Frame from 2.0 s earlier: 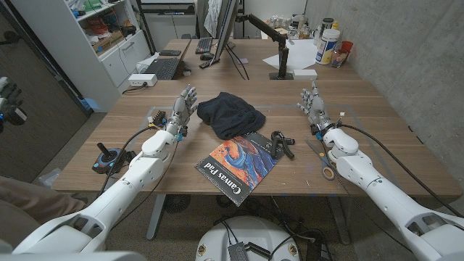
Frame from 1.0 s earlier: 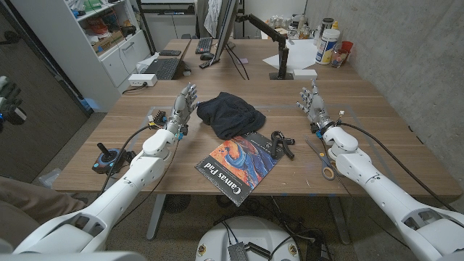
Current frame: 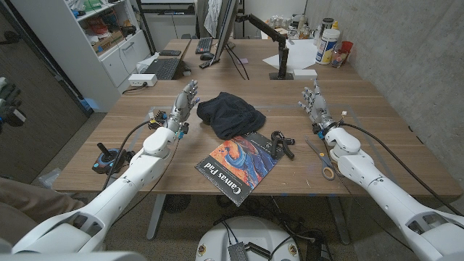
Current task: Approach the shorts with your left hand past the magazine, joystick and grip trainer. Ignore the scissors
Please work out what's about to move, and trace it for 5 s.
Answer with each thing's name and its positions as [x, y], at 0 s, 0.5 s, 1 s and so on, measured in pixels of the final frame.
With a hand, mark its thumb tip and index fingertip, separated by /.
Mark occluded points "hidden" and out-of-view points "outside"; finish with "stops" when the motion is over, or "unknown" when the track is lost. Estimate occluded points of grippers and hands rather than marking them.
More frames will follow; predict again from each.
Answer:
left robot hand: [199, 99]/[196, 81] [199, 95]/[198, 79] [199, 93]/[199, 77] [197, 90]/[199, 75] [196, 88]/[199, 74] [198, 78]/[200, 71] [204, 72]/[203, 66] [209, 71]/[207, 64] [213, 71]/[210, 62] [217, 72]/[214, 62] [222, 74]/[219, 64]

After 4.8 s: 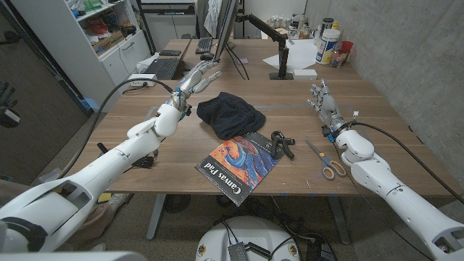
left robot hand: [220, 73]/[218, 63] [225, 75]/[222, 64] [229, 76]/[227, 65] [233, 79]/[231, 68] [237, 82]/[234, 71] [240, 85]/[237, 74] [241, 88]/[239, 77] [242, 90]/[240, 80] [243, 93]/[241, 83] [243, 95]/[242, 85] [244, 97]/[242, 87]

